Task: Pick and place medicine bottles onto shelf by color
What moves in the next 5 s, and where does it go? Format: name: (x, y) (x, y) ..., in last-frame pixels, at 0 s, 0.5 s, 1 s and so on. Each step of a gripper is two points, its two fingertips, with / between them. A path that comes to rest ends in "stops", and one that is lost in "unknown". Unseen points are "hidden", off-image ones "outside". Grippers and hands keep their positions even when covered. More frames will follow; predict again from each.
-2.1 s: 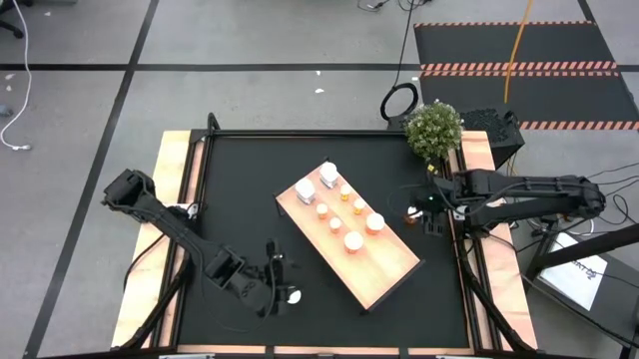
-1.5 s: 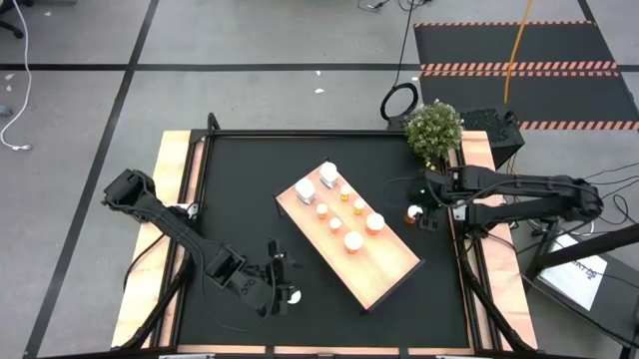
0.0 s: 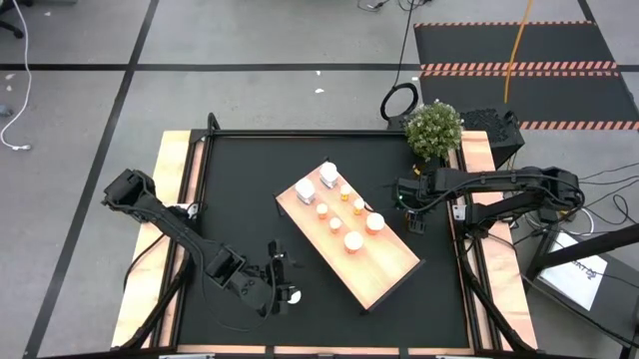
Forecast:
orange bottle with white cap: (412, 215) (412, 213) (412, 211) hidden (416, 221) (411, 231) hidden hidden hidden hidden (393, 249)
left gripper: (304, 265)/(304, 267) (304, 265)/(304, 267) (304, 264)/(304, 266) (304, 262)/(304, 264) (306, 259)/(306, 261) (308, 259)/(308, 261) (308, 259)/(308, 261) (307, 260)/(307, 263) (305, 262)/(305, 272) (304, 265)/(304, 282) (301, 268)/(302, 290)
right gripper: (408, 208)/(412, 223) (409, 207)/(413, 221) (411, 203)/(415, 217) (414, 202)/(418, 216) (412, 214)/(416, 230) (402, 230)/(406, 246) (393, 240)/(397, 256) (392, 241)/(396, 257) (393, 237)/(398, 258) (395, 234)/(399, 259) (396, 240)/(403, 267)

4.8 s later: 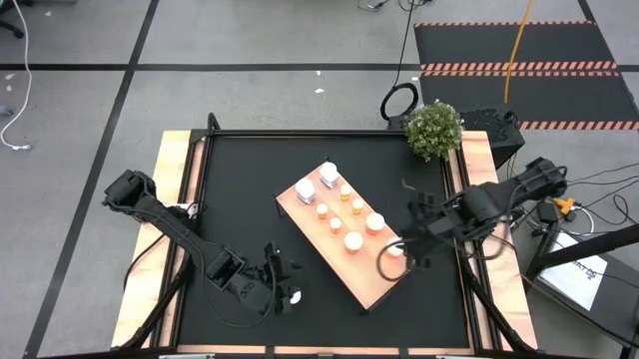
left gripper: (303, 266)/(303, 287) (298, 272)/(300, 295) (293, 277)/(298, 303) (292, 278)/(298, 306) (292, 280)/(298, 309) (291, 281)/(300, 309) (288, 283)/(302, 305) (286, 285)/(301, 304) stops
right gripper: (395, 232)/(400, 259) (397, 252)/(406, 279) (398, 272)/(412, 298) (401, 272)/(414, 304) (404, 271)/(416, 310) (405, 271)/(418, 313) stops

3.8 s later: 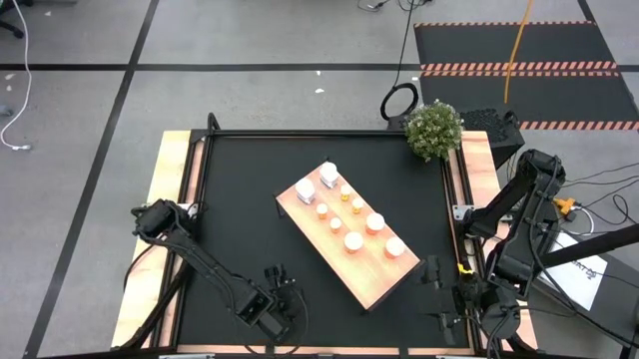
orange bottle with white cap: hidden hidden hidden hidden hidden hidden (352, 267) (362, 267) (371, 267) stops
left gripper: (286, 286)/(301, 304) (286, 287)/(300, 303) (287, 288)/(299, 303) (288, 289)/(299, 302) (310, 279)/(317, 294) (331, 269)/(336, 286) (353, 259)/(354, 278) (363, 259)/(364, 278) (372, 258)/(373, 277) stops

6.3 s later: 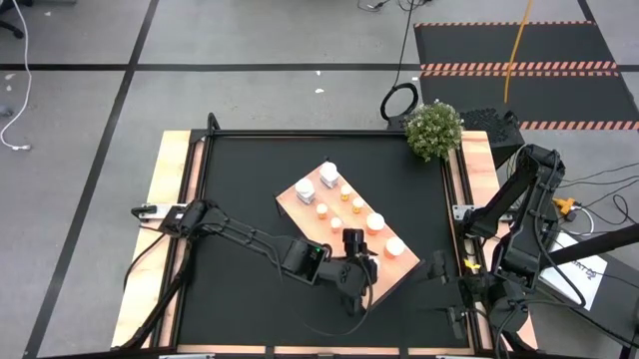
left gripper: (376, 252)/(375, 283) (357, 273)/(360, 289) (358, 270)/(362, 278) (353, 274)/(355, 278) (313, 269)/(314, 272) (289, 255)/(290, 257) (286, 246)/(286, 248) (283, 245)/(283, 247) stops
right gripper: (413, 266)/(426, 311) (417, 270)/(430, 313) (417, 270)/(430, 314) (418, 270)/(431, 313) (422, 255)/(429, 285) (428, 239)/(430, 252) (430, 236)/(431, 240) (422, 237)/(423, 240) (416, 238)/(417, 240) (417, 232)/(418, 234) (417, 228)/(418, 230)

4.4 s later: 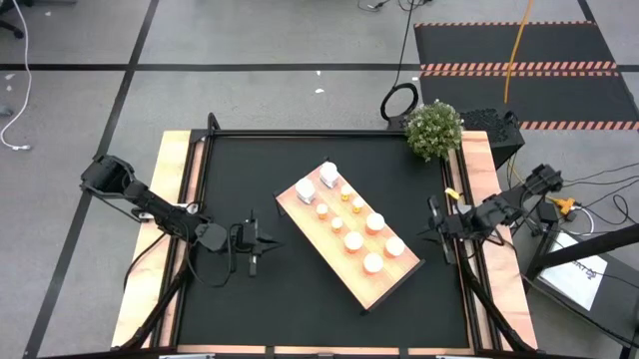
left gripper: (285, 242)/(285, 244) (286, 241)/(286, 243) (285, 240)/(285, 242) (285, 240)/(285, 242) (285, 240)/(285, 242) (285, 240)/(285, 242) (285, 240)/(285, 242) (285, 240)/(285, 242) (283, 239)/(283, 241) (278, 234)/(278, 236) (272, 223)/(272, 225)
right gripper: (416, 233)/(417, 235) (418, 227)/(419, 229) (415, 230)/(416, 232) (413, 230)/(414, 232) (410, 226)/(411, 228) (408, 220)/(408, 222) (405, 217)/(405, 219) (403, 215)/(403, 217) stops

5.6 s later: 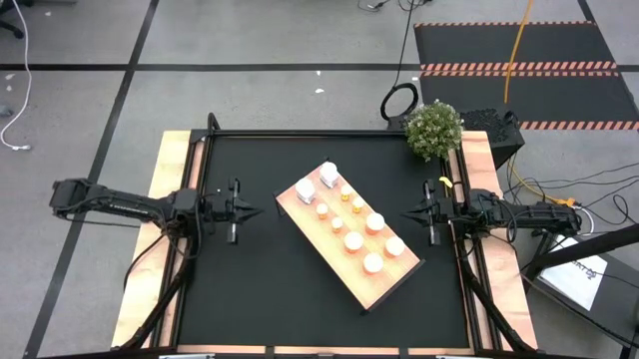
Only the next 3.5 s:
left gripper: (265, 209)/(265, 211) (262, 215)/(262, 217) (257, 217)/(257, 219) (253, 217)/(253, 219) stops

